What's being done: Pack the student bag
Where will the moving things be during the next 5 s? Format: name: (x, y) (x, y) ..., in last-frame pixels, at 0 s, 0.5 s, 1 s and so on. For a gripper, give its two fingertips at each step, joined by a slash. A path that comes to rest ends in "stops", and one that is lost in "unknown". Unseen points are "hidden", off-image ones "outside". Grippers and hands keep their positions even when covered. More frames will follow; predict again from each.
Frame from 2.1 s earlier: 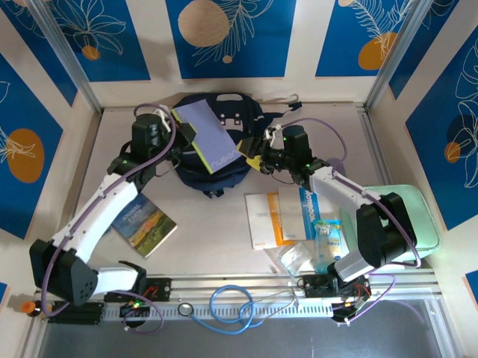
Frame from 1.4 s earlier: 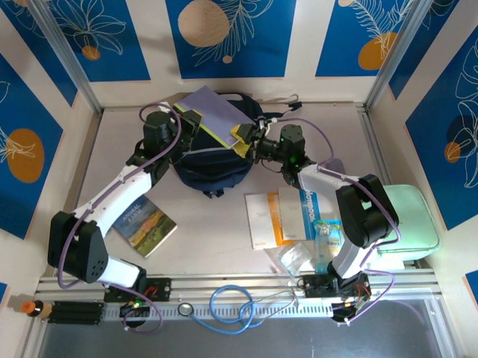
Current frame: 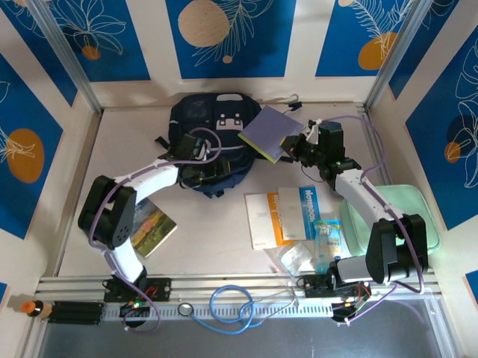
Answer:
navy blue backpack: (215, 143) (217, 144) (219, 145) (218, 145) (218, 144) (219, 147) (219, 150) (221, 151) stops
purple notebook with green spine: (272, 133) (280, 135) (288, 137) (289, 138) (293, 142) (293, 149) (287, 152) (290, 150) hidden hidden hidden
robot's left gripper: (207, 175)/(226, 170) (229, 178)/(249, 181) (224, 162)/(236, 171) (223, 160)/(229, 167) (225, 160)/(225, 161) (217, 125)/(217, 125) (221, 124)/(221, 124) (225, 127)/(225, 127) (227, 124)/(228, 124) (229, 122)/(229, 122) (230, 119)/(230, 119)
robot's right gripper: (282, 143)/(283, 143) (295, 145)/(295, 145) (298, 147)/(298, 148) (298, 148)/(299, 148) (302, 150)/(303, 150) (300, 161)/(301, 162) (287, 163)/(287, 163) (292, 162)/(293, 162) (262, 160)/(262, 161) (243, 151)/(243, 151) (229, 144)/(229, 145)

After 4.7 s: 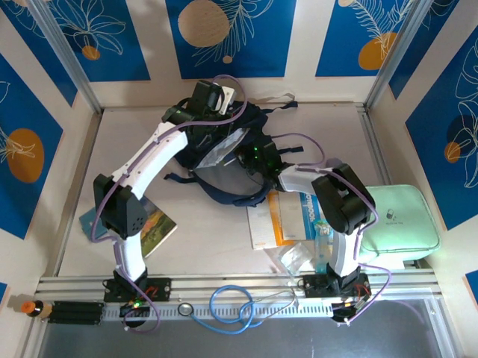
navy blue backpack: (223, 150) (223, 150) (220, 148) (211, 147) (206, 146) stops
book with landscape cover: (142, 223) (142, 223) (142, 223) (142, 223) (143, 223) (154, 217) (168, 210) (168, 210) (168, 210) (169, 206) (170, 202)
robot's left gripper: (229, 121)/(230, 121) (229, 118)/(229, 118) (223, 123)/(224, 123) (196, 154)/(216, 155) (151, 204)/(174, 193) (173, 207)/(191, 194) (163, 203)/(182, 187) (146, 229)/(161, 210) (151, 226)/(163, 212) (154, 223)/(164, 210) (155, 207)/(164, 198)
robot's right gripper: (237, 151)/(237, 152) (227, 142)/(230, 147) (237, 149)/(246, 161) (259, 163)/(277, 173) (241, 160)/(263, 167) (235, 161)/(257, 167) (201, 169)/(222, 167) (175, 197)/(186, 192) (182, 203)/(189, 199) (184, 204)/(191, 200) (186, 202)/(192, 200)

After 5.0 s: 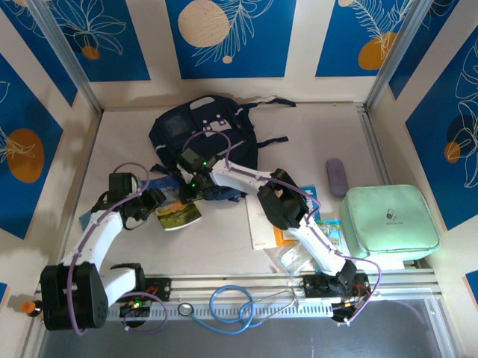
book with landscape cover: (170, 202) (168, 198) (155, 179) (169, 143) (193, 116) (201, 111) (202, 113) (215, 121) (247, 126) (267, 128) (282, 123)
robot's left gripper: (155, 207)/(164, 199) (161, 208)/(164, 205) (144, 190)/(146, 189) (159, 143)/(160, 142) (194, 124)/(195, 122) (196, 118)/(197, 116) (198, 121)/(199, 120) (194, 135)/(201, 122) (197, 152)/(218, 149) (215, 157)/(232, 166) (216, 160)/(228, 168)
robot's right gripper: (186, 202)/(192, 200) (186, 202)/(192, 200) (190, 175)/(202, 174) (223, 160)/(237, 168) (226, 133)/(231, 148) (219, 124)/(219, 138) (219, 125)/(219, 132) (227, 132)/(227, 133) (265, 136)/(266, 137) (278, 141)/(279, 142) (292, 138)/(293, 139)

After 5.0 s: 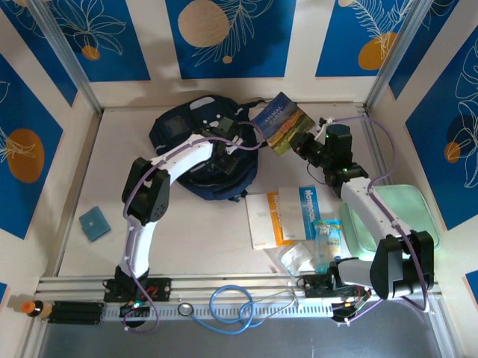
navy blue backpack: (206, 146) (205, 145) (208, 149) (211, 151) (212, 151) (210, 152) (207, 152) (201, 152) (185, 154) stops
book with landscape cover: (282, 123) (290, 130) (269, 147) (240, 147) hidden hidden hidden hidden hidden hidden hidden
orange and white notebook: (269, 221) (269, 221) (269, 221) (269, 221) (269, 221) (269, 221) (269, 221) (269, 221) (269, 221) (267, 218) (258, 201)
robot's left gripper: (216, 160)/(228, 168) (221, 162)/(221, 163) (216, 137)/(217, 137) (221, 132)/(221, 132) (220, 132)/(221, 132) (220, 129)/(220, 130) (217, 128)/(217, 128) (196, 142)/(197, 142) (190, 162)/(209, 162) (221, 167)/(243, 165) (225, 173)/(246, 170)
robot's right gripper: (291, 138)/(293, 139) (299, 144)/(300, 145) (290, 160)/(291, 161) (250, 162)/(251, 163) (234, 151)/(234, 152) (218, 144)/(220, 149) (222, 143)/(231, 156) (236, 172)/(248, 180) (251, 189)/(266, 195) (255, 192)/(269, 200) (250, 175)/(259, 183)

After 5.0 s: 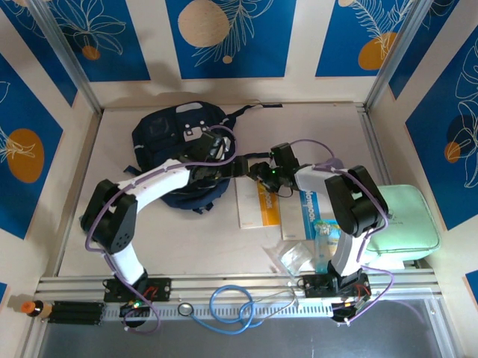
orange and white notebook: (258, 201) (258, 201) (258, 201) (258, 201) (258, 201) (261, 200) (261, 199) (261, 199) (223, 155) (204, 138) (206, 132)
robot's left gripper: (225, 173)/(246, 170) (235, 192)/(252, 189) (235, 198)/(250, 196) (236, 199)/(249, 197) (238, 198)/(248, 197) (245, 190)/(252, 189) (247, 191)/(251, 190) (247, 191)/(247, 190) (217, 151)/(217, 151) (194, 136)/(194, 136) (195, 132)/(196, 131)
robot's right gripper: (250, 176)/(259, 183) (264, 178)/(270, 182) (265, 189)/(273, 194) (265, 189)/(273, 194) (265, 190)/(273, 194) (266, 190)/(273, 194) (266, 190)/(273, 194) (266, 189)/(274, 193) (261, 164)/(274, 175) (236, 149)/(244, 163) (221, 141)/(225, 154)

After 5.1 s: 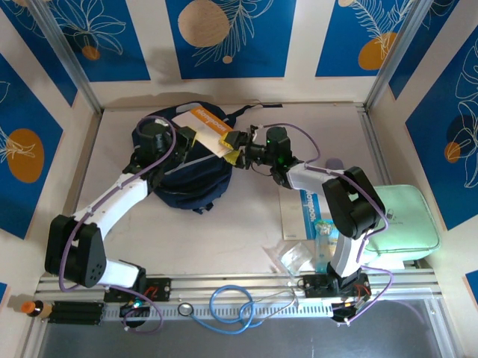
navy blue backpack: (185, 154) (185, 154) (185, 154) (185, 154) (185, 154) (186, 154) (186, 154) (187, 154) (192, 157) (197, 160) (199, 161)
orange and white notebook: (207, 131) (209, 136) (238, 129) (251, 135) (264, 141) (269, 145) (269, 147) (270, 150) (252, 155) (232, 160) hidden
robot's left gripper: (195, 132)/(196, 132) (195, 140)/(195, 138) (198, 144)/(218, 139) (192, 165)/(210, 176) (193, 169)/(205, 178) (193, 169)/(202, 176) (197, 170)/(201, 173) (196, 155)/(197, 156) (202, 141)/(202, 142) (209, 141)/(210, 141) (208, 139)/(209, 139)
robot's right gripper: (221, 140)/(223, 152) (225, 144)/(225, 145) (250, 138)/(250, 138) (277, 148)/(277, 148) (277, 149)/(277, 149) (278, 151)/(279, 152) (280, 152)/(280, 152) (281, 154)/(281, 154) (266, 170)/(267, 170) (240, 165)/(241, 165) (223, 162)/(223, 162)

